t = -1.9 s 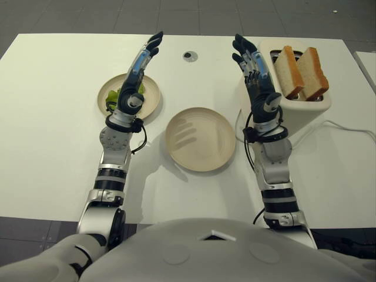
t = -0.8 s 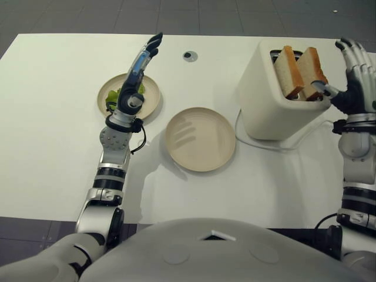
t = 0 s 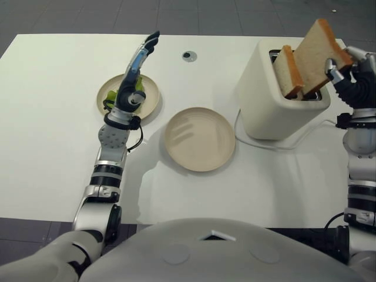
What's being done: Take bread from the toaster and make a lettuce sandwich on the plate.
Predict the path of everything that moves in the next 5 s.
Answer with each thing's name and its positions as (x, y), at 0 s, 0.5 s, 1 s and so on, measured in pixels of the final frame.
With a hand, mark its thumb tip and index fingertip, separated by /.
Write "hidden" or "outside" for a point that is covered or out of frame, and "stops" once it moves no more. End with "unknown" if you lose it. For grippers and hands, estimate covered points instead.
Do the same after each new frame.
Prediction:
bread slice: (320, 59) (334, 32) (232, 106) (193, 140) (193, 143) stops
bread slice: (288, 75) (289, 75) (289, 75) (290, 75) (294, 76) (301, 77) stops
green lettuce leaf: (125, 96) (126, 96) (129, 91) (136, 86) (156, 97) (182, 120) (184, 120) (186, 119) (189, 125) (191, 128) (192, 134)
beige plate: (200, 139) (200, 139) (196, 142) (194, 144) (193, 145) (193, 145) (192, 143) stops
left robot hand: (143, 98)/(159, 32) (132, 102)/(116, 73) (132, 99)/(125, 75) (138, 100)/(135, 73) (159, 116)/(161, 85) (188, 141)/(196, 108) (178, 132)/(187, 103) (179, 127)/(193, 98) (188, 143)/(205, 114) (191, 142)/(200, 110) (191, 145)/(202, 115)
right robot hand: (329, 61)/(347, 50) (367, 26)/(375, 18) (253, 99)/(257, 88) (217, 135)/(209, 113) (237, 132)/(217, 98) (260, 120)/(229, 78) (254, 127)/(220, 87) stops

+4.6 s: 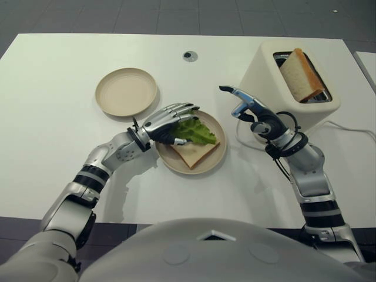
bread slice: (301, 77) (301, 77) (301, 77) (301, 77) (301, 77) (297, 79) (297, 77) (298, 72) (324, 34) (224, 103) (197, 134)
green lettuce leaf: (191, 129) (192, 135) (193, 141) (190, 140) (189, 140) (189, 140) (189, 140) (189, 140) (189, 140) (189, 140) (188, 147)
left robot hand: (192, 142)/(199, 109) (190, 146)/(203, 116) (189, 150)/(207, 124) (179, 149)/(200, 107) (166, 130)/(184, 73) (169, 132)/(184, 78) (169, 131)/(184, 78) (170, 129)/(183, 78) (169, 127)/(182, 76) (113, 120)/(153, 58) (150, 159)/(188, 119)
right robot hand: (253, 127)/(219, 88) (253, 127)/(219, 88) (253, 127)/(219, 88) (254, 128)/(219, 86) (338, 76)/(328, 37) (290, 102)/(297, 62) (289, 97)/(299, 58) (296, 85)/(308, 63) (345, 23)/(364, 21) (239, 90)/(258, 75) (203, 117)/(213, 105)

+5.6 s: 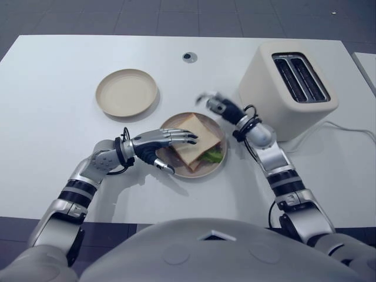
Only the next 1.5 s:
bread slice: (190, 146) (190, 145) (190, 145) (198, 92)
bread slice: (193, 139) (192, 136) (191, 136) (200, 84)
green lettuce leaf: (193, 145) (193, 145) (192, 144) (198, 93)
beige plate: (191, 145) (191, 145) (191, 145) (199, 91)
left robot hand: (174, 172)/(196, 143) (178, 149)/(181, 146) (160, 207)/(166, 203) (178, 120)/(173, 100)
right robot hand: (207, 103)/(197, 100) (224, 102)/(206, 100) (231, 217)/(219, 211) (196, 129)/(194, 120)

